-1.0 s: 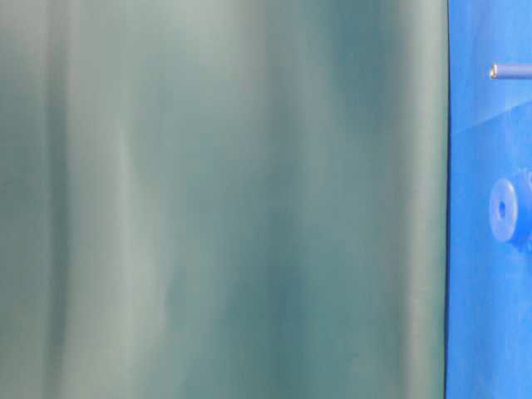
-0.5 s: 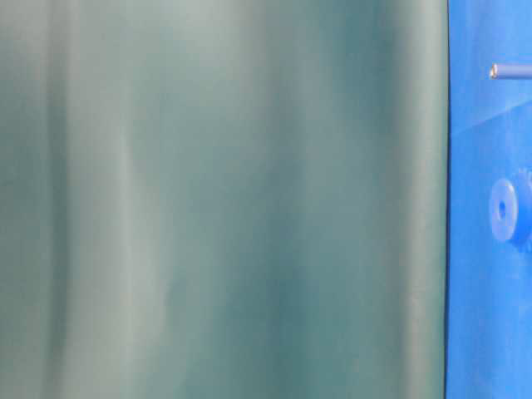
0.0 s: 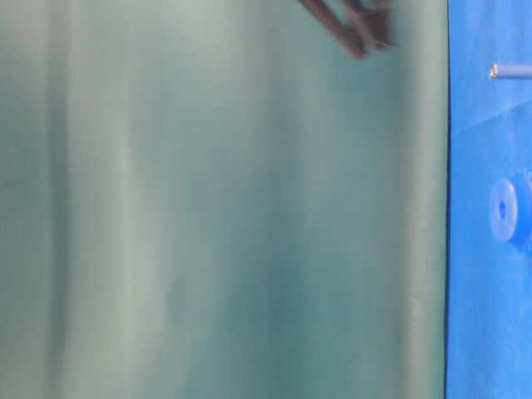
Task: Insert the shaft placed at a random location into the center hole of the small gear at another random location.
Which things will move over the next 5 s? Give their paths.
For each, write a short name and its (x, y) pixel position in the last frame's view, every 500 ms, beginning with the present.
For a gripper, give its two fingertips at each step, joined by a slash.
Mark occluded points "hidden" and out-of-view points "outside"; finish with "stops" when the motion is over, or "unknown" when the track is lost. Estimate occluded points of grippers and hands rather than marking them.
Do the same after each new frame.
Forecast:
light blue shaft with metal tip: (523, 72) (523, 72) (523, 72) (496, 72) (450, 73) (434, 91) (429, 166) (424, 209) (465, 210) (490, 210) (511, 210)
black robot gripper: (385, 44)/(360, 54) (497, 75)/(462, 73) (499, 79)/(483, 77) (472, 81)/(463, 80) (424, 83)/(417, 83) (408, 101)/(402, 101) (403, 176)/(398, 176) (400, 220)/(395, 216) (440, 223)/(433, 219) (466, 223)/(457, 218) (488, 223)/(479, 218)

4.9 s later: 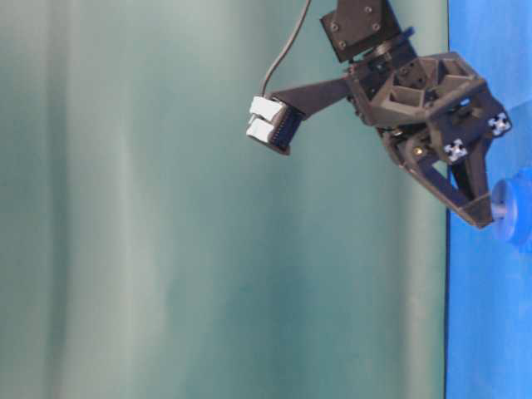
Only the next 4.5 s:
light blue shaft with metal tip: (509, 210) (522, 210) stops
black robot gripper: (485, 223)/(476, 218) (500, 224)/(487, 217) (508, 227)/(480, 214) (496, 230)/(461, 212) (412, 228)/(396, 212) (388, 222)/(380, 211) (377, 170)/(360, 162) (366, 136)/(350, 132) (357, 109)/(342, 109) (357, 109)/(342, 109)

